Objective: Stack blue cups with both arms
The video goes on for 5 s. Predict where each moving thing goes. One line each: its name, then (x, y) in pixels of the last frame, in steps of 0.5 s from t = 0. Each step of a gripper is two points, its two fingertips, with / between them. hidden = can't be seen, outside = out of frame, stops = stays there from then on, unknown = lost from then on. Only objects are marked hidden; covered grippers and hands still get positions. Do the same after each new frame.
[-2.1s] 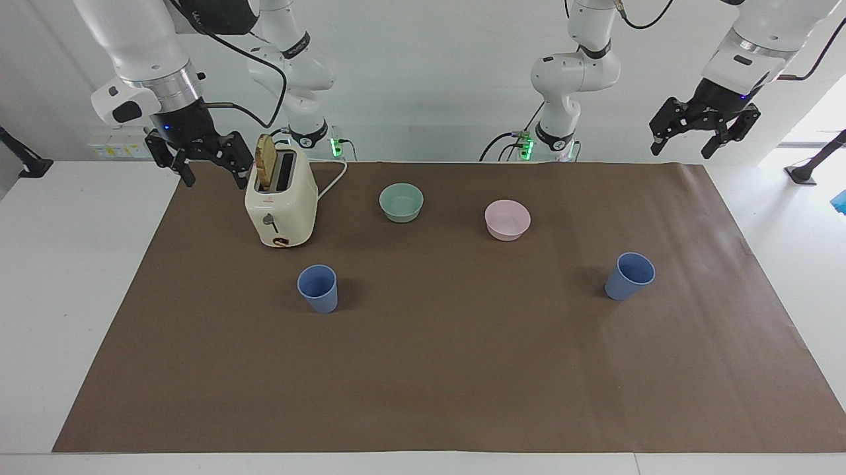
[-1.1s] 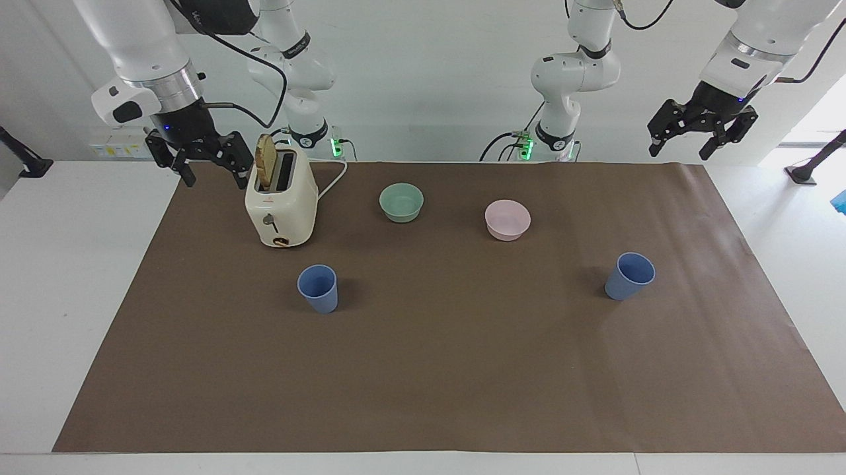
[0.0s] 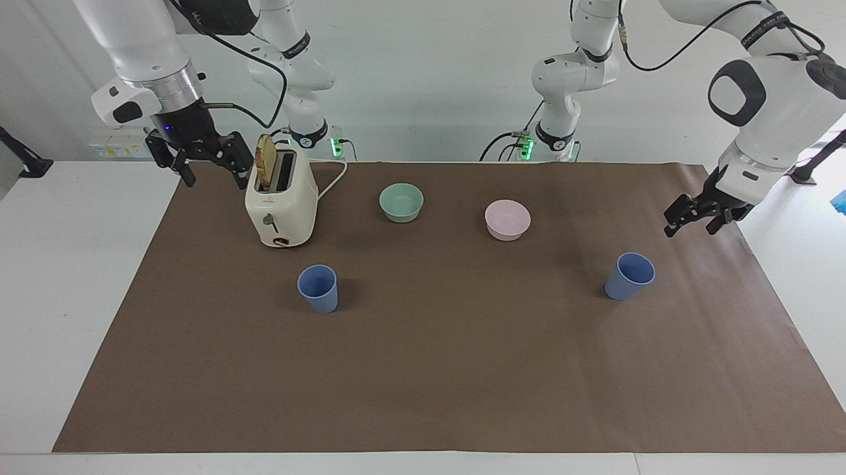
blue cup: (629, 276) (629, 276) (629, 276) (630, 276) (632, 279) (599, 269) (519, 270) (479, 280) (465, 280) stops
robot's left gripper: (671, 234)/(710, 231) (653, 274)/(687, 268) (642, 275)/(674, 268) (644, 275)/(662, 270) (652, 274)/(654, 274) (608, 263)/(610, 263) (534, 265)/(535, 264) (490, 277)/(492, 277) (478, 274)/(480, 274) (473, 276)/(483, 273) (486, 278)/(521, 269)

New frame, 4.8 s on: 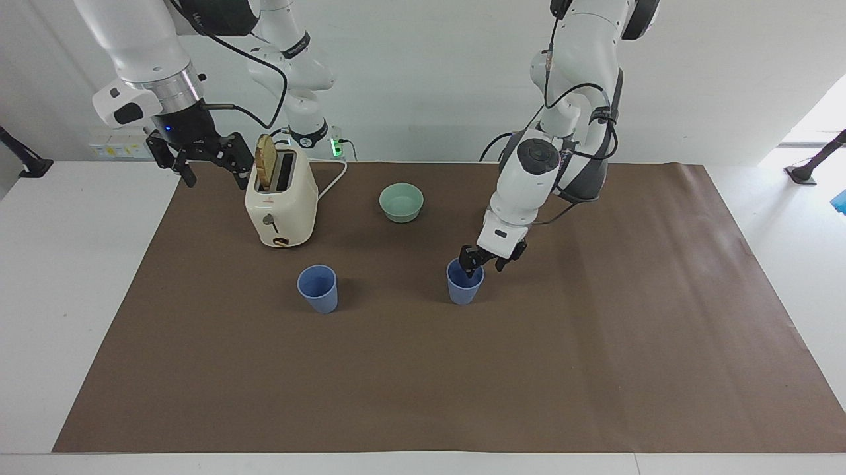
blue cup: (319, 289) (319, 289) (319, 289) (319, 289) (319, 289) (320, 289) (319, 287) (337, 272) (408, 243) (452, 237) (462, 247)
robot's left gripper: (470, 277)/(496, 271) (521, 275)/(557, 265) (591, 231)/(634, 229) (642, 183)/(689, 184) (650, 158)/(697, 160) (647, 154)/(693, 157) (645, 142)/(693, 145) stops
robot's right gripper: (195, 184)/(243, 187) (208, 202)/(255, 204) (235, 238)/(279, 238) (261, 276)/(302, 275) (277, 287)/(316, 284) (293, 291)/(315, 289) (302, 293)/(304, 293) (317, 274)/(319, 274) (391, 239)/(393, 239) (433, 238)/(435, 238) (444, 249)/(445, 249)

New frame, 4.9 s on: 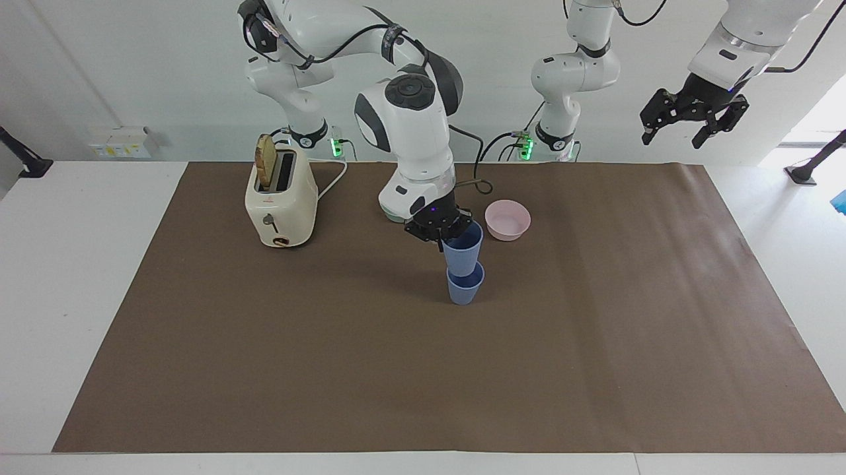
blue cup: (461, 247) (467, 249) (467, 254) (468, 259) (465, 261) (466, 266) (466, 272) stops
robot's right gripper: (442, 249)/(443, 249) (447, 251)/(448, 251) (445, 260)/(447, 260) (449, 259)/(450, 259) (446, 262)/(448, 262) (447, 267)/(449, 266) (444, 268)/(453, 267) (436, 269)/(454, 267) (384, 248)/(427, 246) (298, 217)/(347, 216) (237, 186)/(288, 187)

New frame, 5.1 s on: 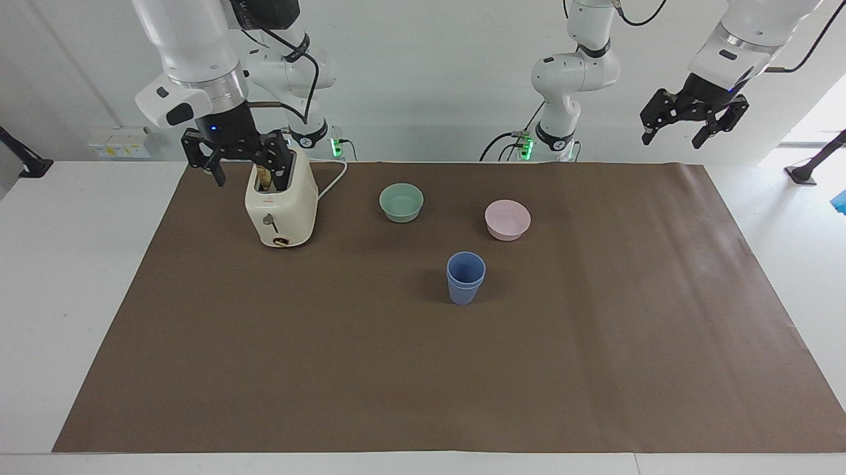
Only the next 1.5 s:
robot's right gripper: (224, 183)/(276, 184) (195, 160)/(249, 162) (173, 152)/(227, 155) (175, 157)/(227, 159)

